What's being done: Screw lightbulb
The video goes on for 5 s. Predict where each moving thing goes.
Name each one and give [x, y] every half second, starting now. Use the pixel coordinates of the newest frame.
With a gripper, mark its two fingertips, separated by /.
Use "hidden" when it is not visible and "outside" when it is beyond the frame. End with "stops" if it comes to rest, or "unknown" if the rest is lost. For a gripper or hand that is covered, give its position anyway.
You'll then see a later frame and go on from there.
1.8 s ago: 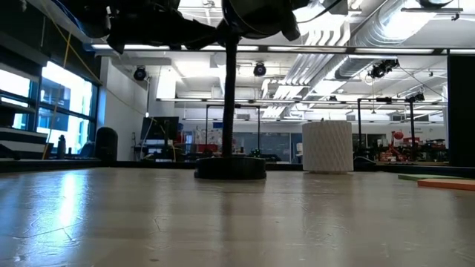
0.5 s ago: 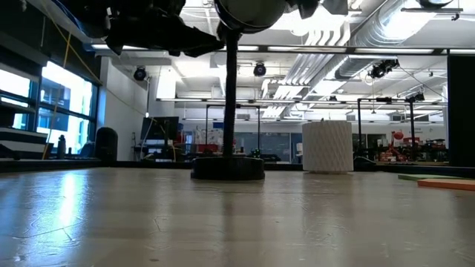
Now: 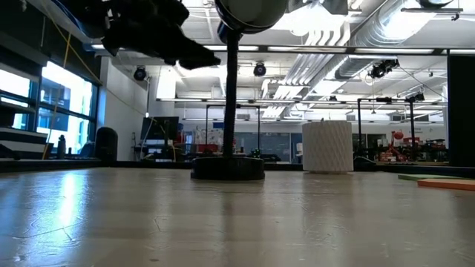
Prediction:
white lightbulb: [255, 2] [255, 2] [255, 2] [259, 0] [266, 0] stops
robot's left gripper: [220, 63]/[214, 56] [236, 98]/[236, 93] [245, 98]/[247, 91] [247, 96]/[249, 94] [240, 96]/[243, 95] [232, 99]/[240, 94] [203, 105]/[212, 102] [191, 104]/[197, 97] [202, 69]/[204, 56] [221, 61]/[222, 50] [225, 45]/[222, 33]
robot's right gripper: outside outside outside outside outside outside outside outside [254, 9]/outside [251, 15]/outside [248, 11]/outside

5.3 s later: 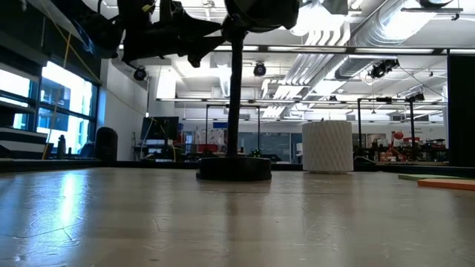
black gooseneck lamp: [240, 82] [245, 82] [252, 82] [253, 82] [255, 80] [253, 82] [252, 82] [250, 83] [250, 84] [254, 85] [264, 83]
white lightbulb: [266, 1] [274, 1] [280, 3] [282, 2] [283, 0] [282, 2] [281, 3] [279, 4] [276, 8] [278, 8] [292, 3]
robot's left gripper: [226, 39]/[222, 27] [230, 32]/[226, 20] [232, 22]/[229, 11] [227, 9]/[227, 1] [218, 4]/[222, 1] [217, 3]/outside [218, 15]/[221, 9] [218, 45]/[217, 35] [231, 47]/[225, 35] [240, 44]/[233, 31] [244, 29]/[236, 15]
robot's right gripper: [246, 13]/outside [243, 0]/outside outside outside outside outside outside outside [266, 14]/outside [264, 13]/outside [262, 13]/outside

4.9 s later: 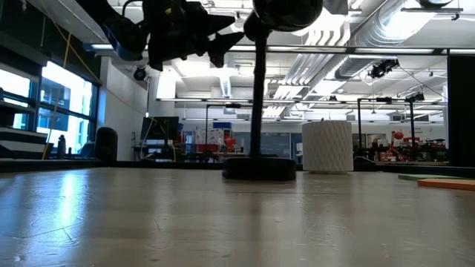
black gooseneck lamp: [263, 83] [267, 84] [266, 83] [265, 83] [264, 83] [264, 83] [267, 83] [278, 81] [283, 79] [285, 77] [288, 77]
white lightbulb: [291, 3] [295, 4] [292, 3] [289, 2] [287, 1] [288, 1] [290, 1] [298, 0] [308, 0] [311, 0] [312, 0]
robot's left gripper: [244, 32]/[236, 18] [242, 12]/outside [231, 7]/outside [229, 38]/[227, 26] [227, 53]/[226, 44] [245, 69]/[247, 63] [256, 88]/[261, 82] [274, 85]/[280, 80] [278, 81]/[283, 75] stops
robot's right gripper: [263, 13]/outside [263, 8]/outside outside outside outside outside outside outside stops

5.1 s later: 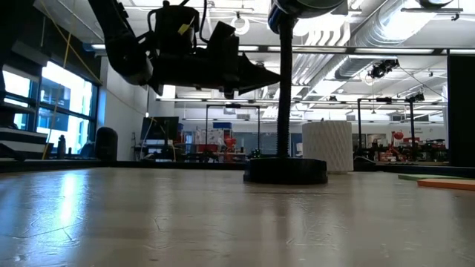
black gooseneck lamp: [288, 76] [288, 76] [288, 76] [288, 76] [288, 76] [288, 76] [288, 76] [288, 76] [279, 73] [262, 71] [257, 70]
robot's left gripper: [281, 79]/[281, 78] [269, 81]/[269, 81] [251, 90]/[251, 90] [248, 96]/[252, 93] [253, 90]/[259, 84] [253, 92]/[259, 88] [275, 78]/[280, 70] [296, 82]/[304, 76] [287, 79]/[289, 79] [262, 78]/[265, 77] [257, 74]/[261, 73]

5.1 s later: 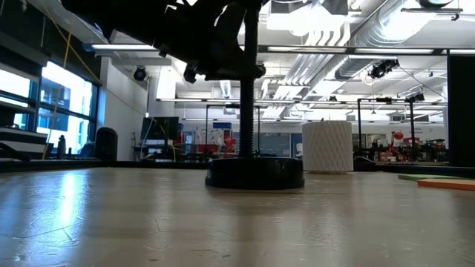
robot's left gripper: [256, 77]/[260, 75] [255, 80]/[267, 74] [224, 53]/[234, 45] [200, 67]/[202, 66] [224, 46]/[220, 31] [223, 30]/[216, 11] [227, 14]/outside [228, 4]/outside [229, 13]/outside [229, 19]/outside [226, 38]/[225, 21]

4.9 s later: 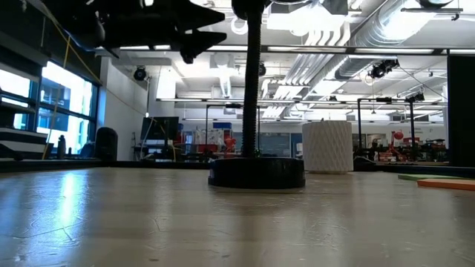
black gooseneck lamp: [259, 70] [254, 75] [260, 74] [266, 72] [272, 71] [275, 72] [276, 72] [276, 72] [276, 72] [259, 74] [257, 74]
robot's left gripper: [228, 36]/[227, 17] [231, 41]/[227, 22] [249, 37]/[244, 18] [251, 17]/outside [255, 32]/[251, 16] [256, 47]/[256, 35] [272, 45]/[277, 31] [284, 45]/[289, 33] [282, 48]/[284, 45] [262, 51]/[264, 49] [259, 53]/[261, 52]

